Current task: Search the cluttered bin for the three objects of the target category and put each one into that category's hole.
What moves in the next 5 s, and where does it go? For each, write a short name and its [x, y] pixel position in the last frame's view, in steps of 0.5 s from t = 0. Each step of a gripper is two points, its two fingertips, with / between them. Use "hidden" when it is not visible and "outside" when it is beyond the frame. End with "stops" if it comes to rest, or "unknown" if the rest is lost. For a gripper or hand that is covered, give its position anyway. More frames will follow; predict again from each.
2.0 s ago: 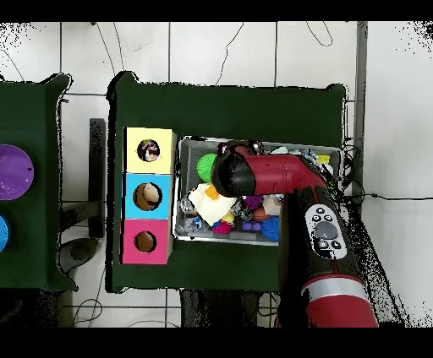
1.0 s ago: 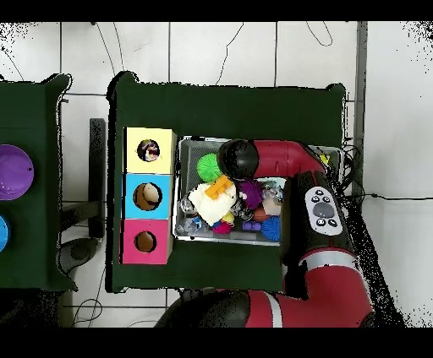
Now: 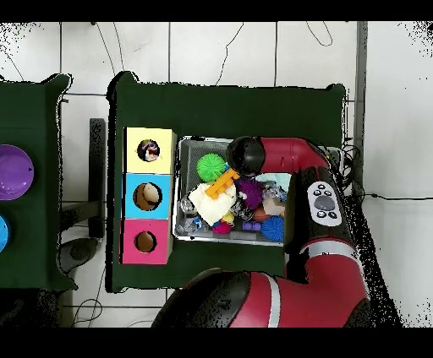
gripper: [246, 151]/[259, 150] [246, 154]/[259, 153] [248, 154]/[260, 153] [250, 154]/[262, 152] [251, 154]/[263, 151] [251, 153]/[263, 150] [252, 154]/[264, 150] [255, 154]/[266, 150] [258, 154]/[268, 149] [260, 154]/[270, 149] [262, 154]/[272, 149]

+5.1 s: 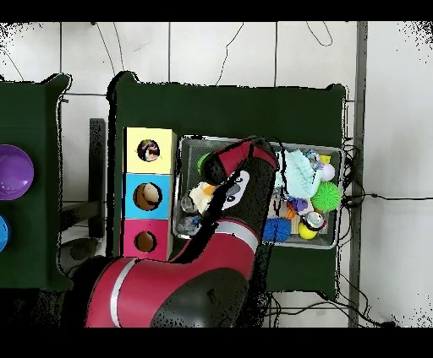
gripper: [264, 153]/[272, 149] [273, 150]/[273, 150] [273, 150]/[273, 150] [272, 151]/[272, 151] [256, 149]/[256, 149] [235, 147]/[235, 147] [218, 147]/[218, 147] [207, 141]/[207, 141] [190, 137]/[190, 137] [160, 131]/[160, 131] [140, 136]/[140, 136]

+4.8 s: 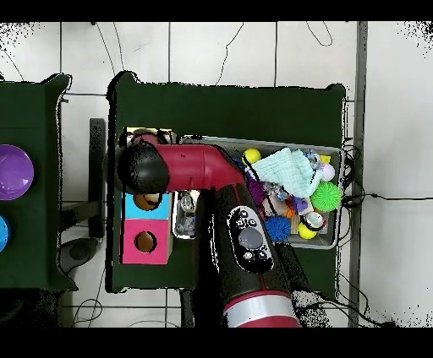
gripper: [149, 132]/[149, 132] [130, 144]/[130, 144] [121, 145]/[121, 145] [123, 145]/[123, 145] [123, 145]/[123, 145] [124, 145]/[124, 145] [124, 147]/[124, 147] [128, 147]/[128, 147] [142, 144]/[142, 144] [153, 144]/[153, 144] [157, 150]/[157, 150]

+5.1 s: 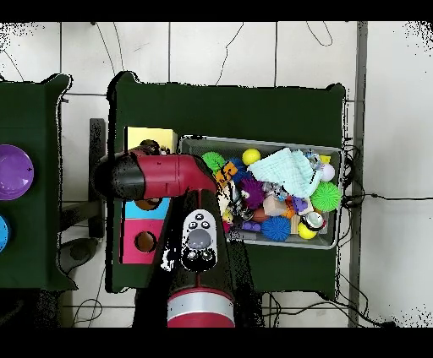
gripper: [156, 151]/[156, 151] [154, 151]/[154, 151] [154, 148]/[154, 148] [157, 137]/[157, 137] [159, 140]/[159, 140] stops

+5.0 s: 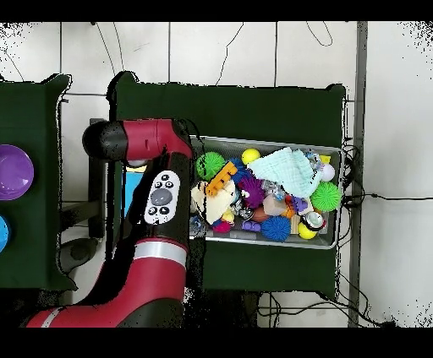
gripper: [158, 141]/[160, 141] [158, 141]/[160, 141] [155, 146]/[159, 146] [152, 144]/[158, 144] [150, 146]/[164, 145] [152, 148]/[166, 147] [154, 149]/[168, 148] [154, 147]/[169, 146] [155, 138]/[169, 137] [152, 137]/[166, 136] [145, 146]/[159, 144]

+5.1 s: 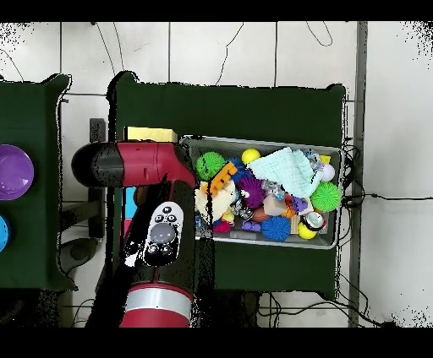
gripper: [145, 146]/[159, 145] [149, 155]/[163, 154] [151, 155]/[165, 153] [152, 153]/[165, 153] [151, 153]/[165, 153] [152, 155]/[166, 155] [150, 155]/[164, 155] [145, 160]/[160, 160] [150, 158]/[164, 159] stops

